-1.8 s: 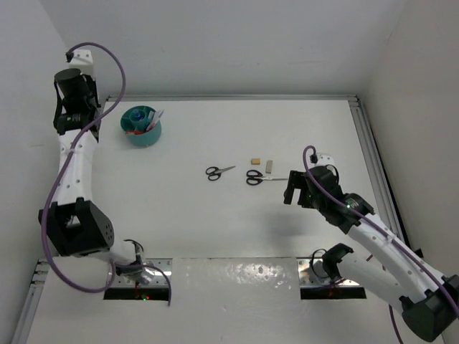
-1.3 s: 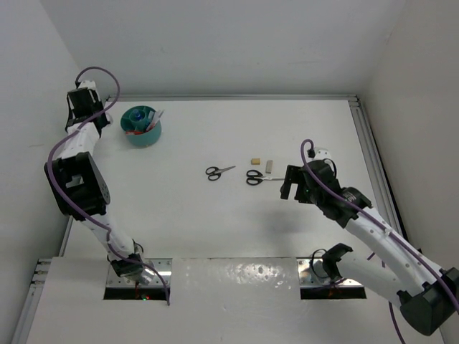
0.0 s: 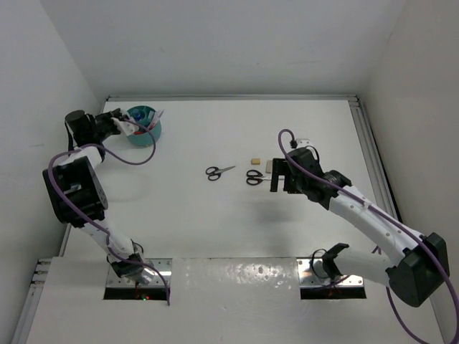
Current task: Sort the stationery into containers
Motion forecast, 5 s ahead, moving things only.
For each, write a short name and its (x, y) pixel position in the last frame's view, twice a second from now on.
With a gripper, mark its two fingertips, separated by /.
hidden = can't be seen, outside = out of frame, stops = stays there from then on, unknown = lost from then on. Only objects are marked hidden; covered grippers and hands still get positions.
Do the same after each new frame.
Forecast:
robot's left gripper: (120, 110)/(121, 112) (123, 112)/(123, 114) (123, 115)/(123, 116) (123, 112)/(124, 116) (120, 107)/(124, 117) (115, 102)/(121, 113) (112, 100)/(120, 111) (112, 99)/(120, 111) (115, 104)/(122, 115) (117, 107)/(124, 120) (107, 97)/(119, 109)
robot's right gripper: (273, 183)/(299, 184) (271, 182)/(297, 181) (267, 178)/(294, 177) (266, 176)/(292, 175) (264, 177)/(291, 176) (264, 178)/(290, 176) (264, 176)/(291, 175) (266, 176)/(293, 175) (263, 175)/(290, 173) stops

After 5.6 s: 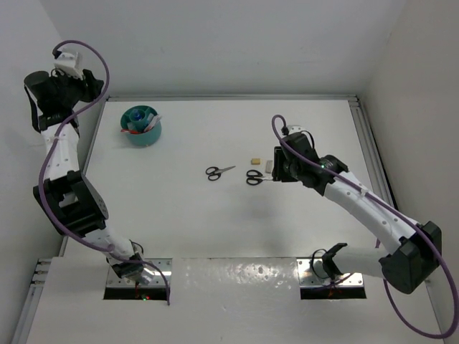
robot's left gripper: (90, 78)/(102, 81) (98, 105)/(107, 105) (114, 108)/(122, 108) (125, 114)/(131, 114) (122, 122)/(129, 121) (123, 125)/(130, 125) (118, 113)/(125, 113) (190, 125)/(199, 131) (221, 145)/(227, 153) (247, 153)/(263, 165) (249, 154)/(261, 161)
robot's right gripper: (273, 173)/(282, 173) (258, 177)/(269, 175) (257, 178)/(266, 177) (257, 180)/(266, 179) (256, 180)/(265, 179) (258, 178)/(267, 177) (261, 180)/(272, 179) (269, 180)/(289, 181) (280, 187)/(290, 188) (284, 191)/(295, 193) (285, 195)/(296, 197)

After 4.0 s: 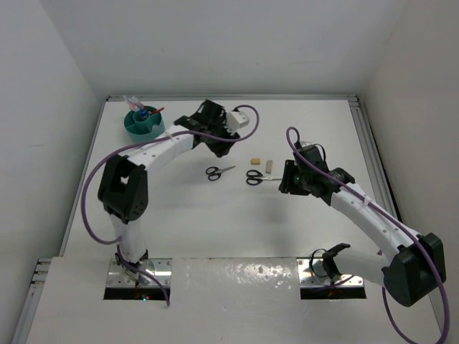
small tan eraser: (255, 161) hidden hidden hidden hidden hidden (118, 121) (122, 119) (127, 118) (128, 118) hidden
robot's left gripper: (221, 145)/(227, 153) (247, 153)/(263, 165) (249, 154)/(261, 161) (254, 158)/(260, 160) (254, 151)/(260, 154) (151, 83)/(159, 83) (113, 116)/(120, 114) (123, 113)/(130, 111) (124, 114)/(131, 112) (123, 114)/(134, 111) (121, 108)/(132, 104)
robot's right gripper: (280, 187)/(290, 188) (284, 191)/(295, 193) (285, 195)/(296, 197) (286, 194)/(297, 196) (287, 193)/(297, 195) (281, 190)/(291, 192) (272, 182)/(282, 183) (274, 183)/(283, 184) (276, 184)/(285, 185) (277, 184)/(287, 185) (272, 172)/(280, 173)

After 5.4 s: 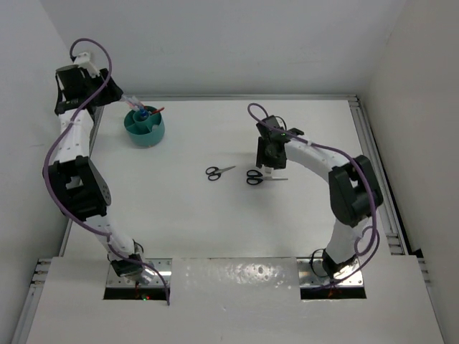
long grey eraser: (269, 166) (269, 166) (269, 166) (233, 151) (211, 141) (209, 141) hidden (115, 115) (120, 118) (126, 115) hidden
robot's left gripper: (108, 94)/(120, 91) (103, 102)/(116, 98) (106, 102)/(118, 99) (156, 101)/(167, 102) (197, 123)/(206, 125) (203, 137)/(210, 139) (209, 139)/(210, 139) (142, 115)/(144, 115) (115, 111)/(117, 110) (121, 113)/(124, 112) (126, 111)/(133, 111)
robot's right gripper: (262, 166)/(275, 168) (265, 170)/(274, 171) (269, 169)/(270, 170) (240, 144)/(242, 143) (211, 148)/(213, 146) (210, 145)/(212, 143) (209, 144)/(212, 142) (209, 161)/(232, 145) (217, 167)/(240, 153) (229, 176)/(252, 164) (232, 177)/(256, 166)

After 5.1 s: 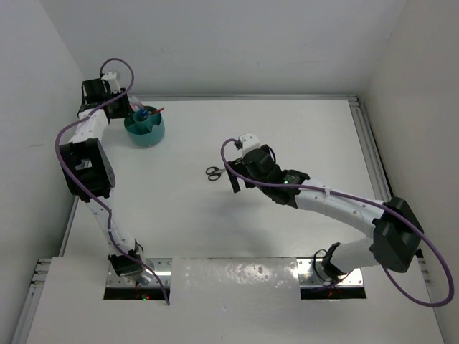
small black-handled scissors: (218, 172) (218, 172) (218, 172) (218, 172) (218, 172) (218, 172) (218, 172) (220, 167) (220, 164) (222, 158) (224, 151)
robot's left gripper: (124, 111)/(132, 111) (121, 105)/(130, 104) (120, 88)/(131, 89) (153, 104)/(162, 108) (200, 140)/(207, 147) (211, 170)/(217, 175) (212, 171)/(216, 175) (215, 170)/(217, 173) (214, 167)/(216, 169) (215, 157)/(217, 159) (217, 151)/(219, 153)
robot's right gripper: (232, 177)/(257, 166) (235, 177)/(259, 166) (243, 178)/(269, 169) (253, 183)/(279, 178) (259, 181)/(285, 180) (263, 189)/(289, 188) (264, 193)/(289, 192) (264, 191)/(290, 190) (262, 189)/(288, 188) (260, 155)/(265, 157) (240, 133)/(250, 138)

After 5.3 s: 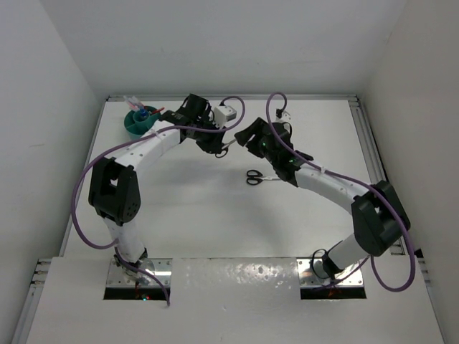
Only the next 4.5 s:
small black-handled scissors: (224, 147) (225, 147) (225, 146) (227, 147) (223, 147) (217, 148) (207, 153) (202, 155) (197, 156) (176, 145)
robot's left gripper: (218, 149)/(221, 151) (219, 149)/(221, 151) (219, 149)/(221, 151) (214, 144)/(222, 152) (189, 134)/(191, 151) (197, 145)/(200, 165) (193, 141)/(197, 155) (196, 148)/(197, 150) (198, 152)/(199, 154) (173, 164)/(175, 166)
robot's right gripper: (237, 134)/(248, 141) (233, 138)/(242, 145) (230, 136)/(234, 139) (234, 138)/(234, 138) (243, 133)/(243, 134) (221, 136)/(221, 137) (212, 141)/(213, 141) (209, 142)/(209, 143) (207, 143)/(214, 156) (228, 138)/(244, 150)

